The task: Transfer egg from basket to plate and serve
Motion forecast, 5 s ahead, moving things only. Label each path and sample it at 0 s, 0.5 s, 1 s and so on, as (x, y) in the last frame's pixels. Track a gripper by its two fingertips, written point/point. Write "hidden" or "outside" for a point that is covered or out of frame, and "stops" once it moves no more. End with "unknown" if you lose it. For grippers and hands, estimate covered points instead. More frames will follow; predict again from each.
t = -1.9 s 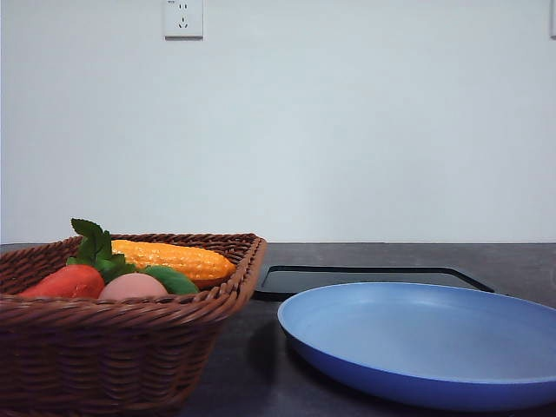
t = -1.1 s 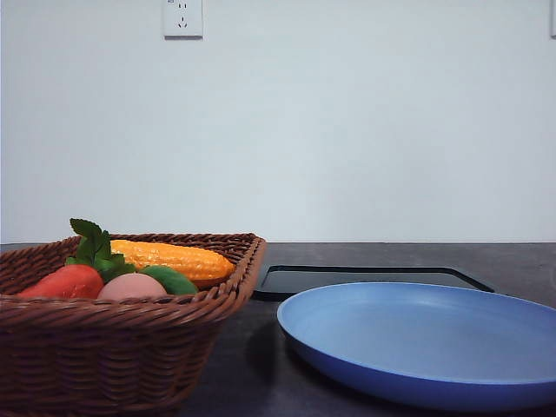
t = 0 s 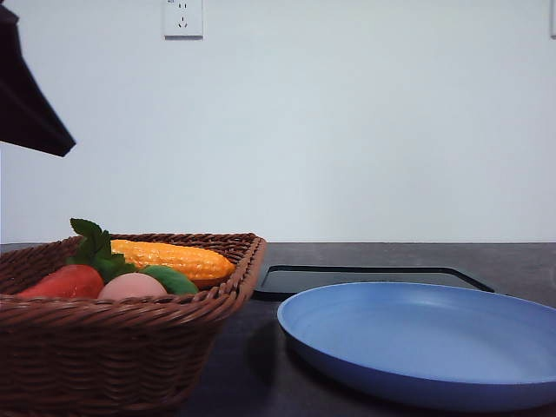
brown egg: (134, 299) (134, 299) (134, 299) (134, 299) (134, 299) (129, 299) (122, 299) (155, 282) (235, 240) (315, 198) (363, 179)
blue plate: (443, 345) (443, 345) (441, 346) (463, 306) (486, 243) (491, 229) (491, 229) (479, 227) (448, 226) (418, 225) (401, 228)
robot's left gripper: (79, 157)/(86, 149) (82, 164)/(108, 130) (81, 164)/(108, 130) (95, 170)/(131, 118) (112, 260)/(165, 218) (127, 332)/(184, 300) (136, 334)/(174, 314) (154, 315)/(175, 304) (236, 88)/(251, 73) (364, 84)/(384, 64) (386, 201)/(409, 188)
robot's right gripper: outside (541, 298)/outside (536, 342)/(536, 342) (547, 298)/(547, 298) outside outside outside outside (554, 198)/(554, 198) (507, 219)/(507, 219) (504, 224)/(504, 224)

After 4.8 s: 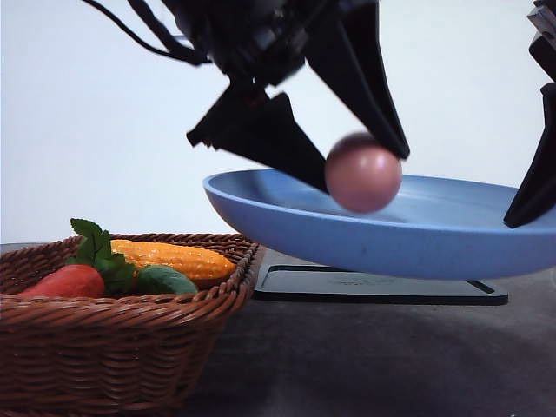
brown egg: (363, 173) (362, 191) (426, 202) (473, 227) (424, 243) (362, 251) (347, 264) stops
blue plate: (400, 224) (403, 235) (405, 242) (402, 254) (385, 254) (367, 253) (363, 268) stops
robot's left gripper: (386, 177)/(408, 163) (374, 217)/(425, 190) (366, 163)/(427, 121) outside outside outside outside outside outside (75, 36)/(75, 36) (45, 81)/(45, 81)
robot's right gripper: (498, 219)/(498, 219) (507, 226)/(507, 226) (512, 230)/(512, 230) (515, 253)/(515, 253) (465, 231)/(465, 231) (430, 253)/(430, 253) (422, 264)/(434, 271) (433, 260)/(449, 270) (465, 145)/(465, 145) (438, 30)/(438, 30) (425, 92)/(425, 92)

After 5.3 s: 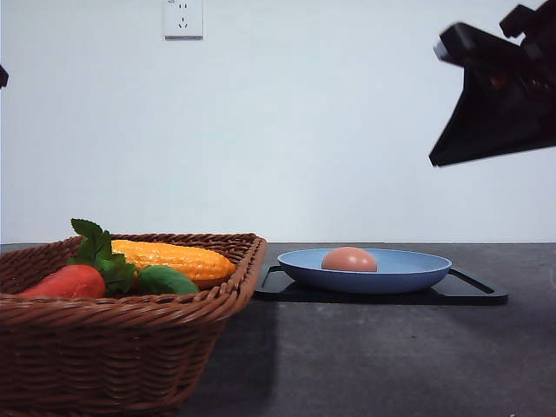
robot's left gripper: (16, 90)/(16, 90) (16, 87)/(16, 87) outside outside outside stops
robot's right gripper: (424, 153)/(424, 153) (420, 142)/(420, 142) (420, 142)/(420, 142) (420, 142)/(420, 142) (420, 142)/(420, 142) (420, 142)/(420, 142) (432, 129)/(432, 129) outside outside outside outside

